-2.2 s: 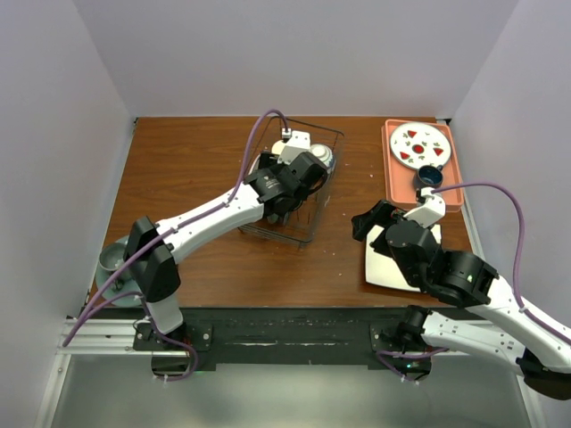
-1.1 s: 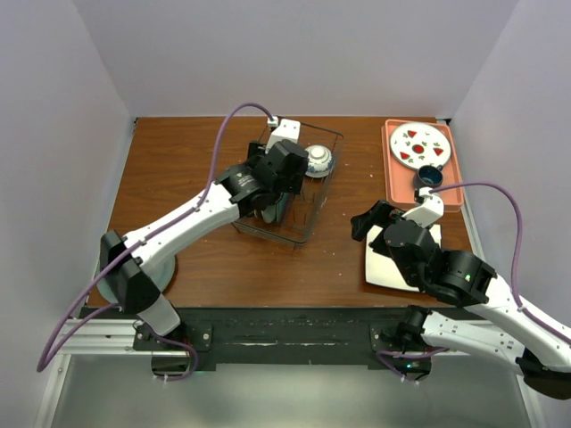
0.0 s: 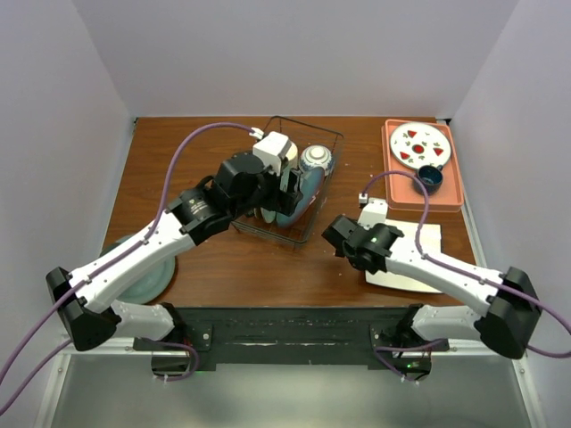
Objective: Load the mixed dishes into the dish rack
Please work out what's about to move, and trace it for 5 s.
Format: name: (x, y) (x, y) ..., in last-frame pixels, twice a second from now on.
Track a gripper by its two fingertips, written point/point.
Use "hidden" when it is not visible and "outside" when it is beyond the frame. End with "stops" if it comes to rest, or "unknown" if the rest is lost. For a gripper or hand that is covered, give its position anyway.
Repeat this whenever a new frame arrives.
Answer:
white square plate: (402, 257) (402, 255) (406, 255) (407, 254) (384, 246) (371, 240) (367, 237) stops
round white plate with red characters: hidden hidden hidden hidden (361, 243) (349, 241) (339, 237) stops
robot's left gripper: (273, 181)/(301, 194) (257, 186)/(287, 198) (254, 186)/(285, 198) (254, 186)/(284, 198) (252, 200)/(282, 211) (267, 211)/(293, 225) (280, 223)/(302, 238) (298, 224)/(318, 242) (311, 230)/(332, 251) (321, 244)/(347, 259) (330, 239)/(356, 245)
robot's right gripper: (350, 247)/(380, 252) (356, 262)/(378, 263) (369, 262)/(374, 262) (373, 258)/(374, 258) (360, 243)/(360, 243) (356, 231)/(357, 231) (361, 223)/(362, 223) (365, 215)/(366, 215) (356, 210)/(357, 211) (353, 207)/(354, 208) (353, 206)/(354, 206)

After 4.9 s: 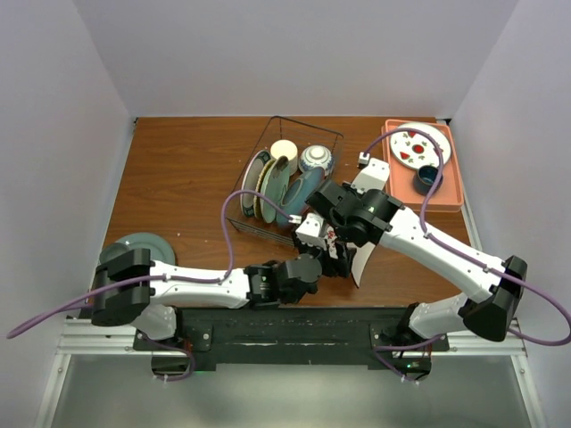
white square plate: (364, 235) (354, 232) (353, 233) (347, 233) (340, 232) (340, 227) (346, 220) (353, 213) (369, 211) (364, 206) (357, 205)
robot's left gripper: (326, 239)/(354, 247) (341, 235)/(361, 237) (341, 237)/(341, 237) (326, 239)/(327, 239) (314, 239)/(315, 239) (313, 238)/(314, 238) (315, 241)/(316, 241) (319, 224)/(342, 240) (299, 197)/(327, 213) (306, 195)/(332, 207) (287, 187)/(310, 194)
robot's right gripper: (352, 207)/(353, 207) (353, 201)/(354, 201) (347, 203)/(347, 203) (343, 198)/(355, 204) (338, 202)/(361, 213) (327, 205)/(350, 216) (333, 213)/(334, 215) (347, 204)/(349, 205) (374, 199)/(377, 200) (366, 196)/(369, 197) (361, 195)/(364, 196)

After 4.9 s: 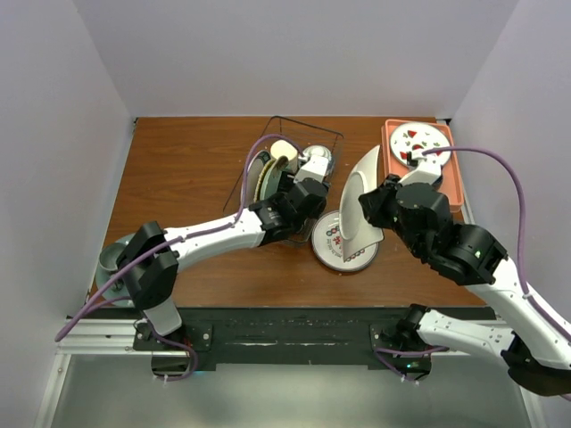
white square plate: (360, 205) (335, 205) (318, 195) (314, 190) (316, 185) (314, 183) (311, 186) (301, 192) (293, 195) (294, 195) (299, 196)
robot's left gripper: (289, 188)/(312, 196) (271, 181)/(293, 185) (267, 183)/(290, 186) (266, 183)/(289, 186) (266, 183)/(289, 186) (265, 184)/(288, 187) (265, 185)/(287, 188) (263, 186)/(285, 189) (248, 189)/(275, 191) (238, 189)/(265, 192) (249, 198)/(276, 206)
robot's right gripper: (363, 196)/(366, 196) (339, 192)/(342, 192) (324, 181)/(326, 183) (320, 176)/(322, 178) (316, 175)/(319, 176) (317, 174)/(319, 175) (315, 174)/(318, 175) (303, 181)/(306, 183) (291, 163)/(298, 167) (286, 161)/(293, 165) (312, 155)/(326, 164)

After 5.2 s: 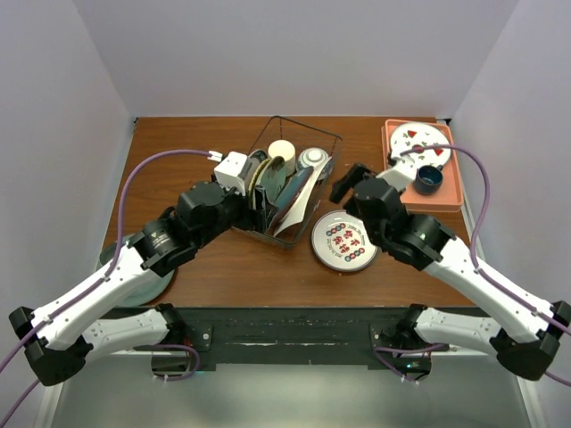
round white plate with red characters: (344, 241) (344, 241) (344, 241) (344, 241) (340, 241) (355, 234) (357, 227) (335, 238) (325, 252) (326, 256) (329, 229)
robot's left gripper: (251, 197)/(277, 207) (256, 203)/(281, 215) (266, 231)/(287, 244) (273, 245)/(292, 254) (275, 252)/(293, 258) (276, 260)/(294, 262) (284, 257)/(300, 259) (289, 254)/(306, 255) (288, 244)/(306, 246) (305, 243)/(305, 243) (308, 207)/(308, 207)
robot's right gripper: (336, 183)/(362, 195) (355, 241)/(381, 253) (357, 263)/(376, 275) (358, 263)/(368, 271) (364, 259)/(364, 259) (381, 252)/(382, 252) (388, 241)/(388, 241) (369, 244)/(369, 244) (358, 252)/(358, 252) (365, 263)/(366, 263) (360, 244)/(387, 255)

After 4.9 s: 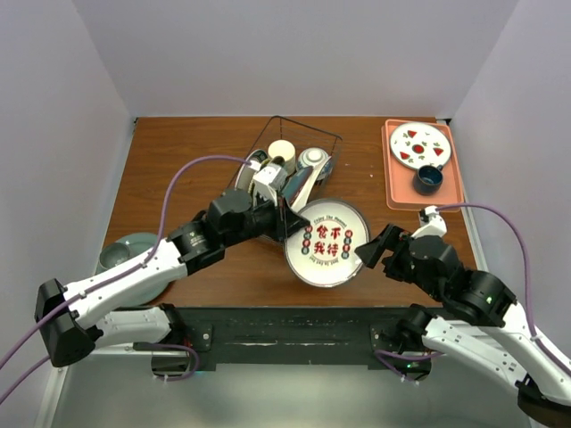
round white plate with red characters: (327, 243) (331, 200) (317, 199) (310, 194) (303, 190) (303, 190) (302, 190) (302, 194) (302, 198) (306, 204) hidden
robot's left gripper: (307, 220)/(308, 220) (322, 180)/(323, 181) (307, 178)/(308, 179) (296, 175)/(297, 175) (294, 179)/(294, 179) (296, 180)/(297, 181) (297, 180)/(298, 180) (298, 182)/(299, 183) (297, 182)/(300, 184) (291, 189)/(302, 197) (283, 187)/(303, 201)
robot's right gripper: (357, 249)/(382, 259) (373, 238)/(401, 252) (375, 236)/(403, 251) (372, 238)/(399, 252) (370, 239)/(398, 253) (369, 240)/(397, 255) (369, 241)/(397, 256) (365, 240)/(392, 255) (358, 238)/(385, 252) stops

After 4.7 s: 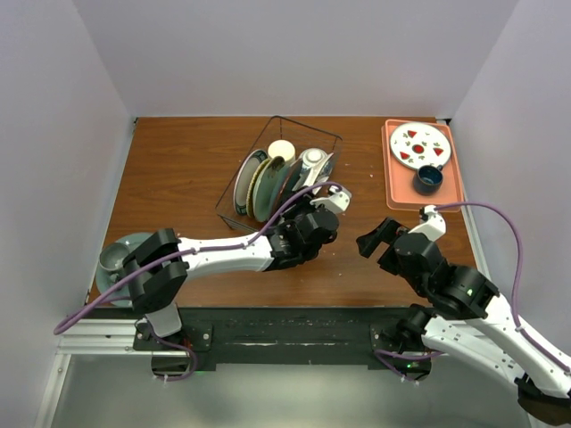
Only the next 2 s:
robot's left gripper: (287, 190)/(301, 201) (281, 185)/(304, 201) (271, 177)/(304, 195) (240, 197)/(276, 210) (205, 220)/(241, 225)
robot's right gripper: (358, 239)/(386, 253) (359, 239)/(386, 253) (359, 239)/(386, 252) (363, 238)/(391, 251) (370, 237)/(400, 250)

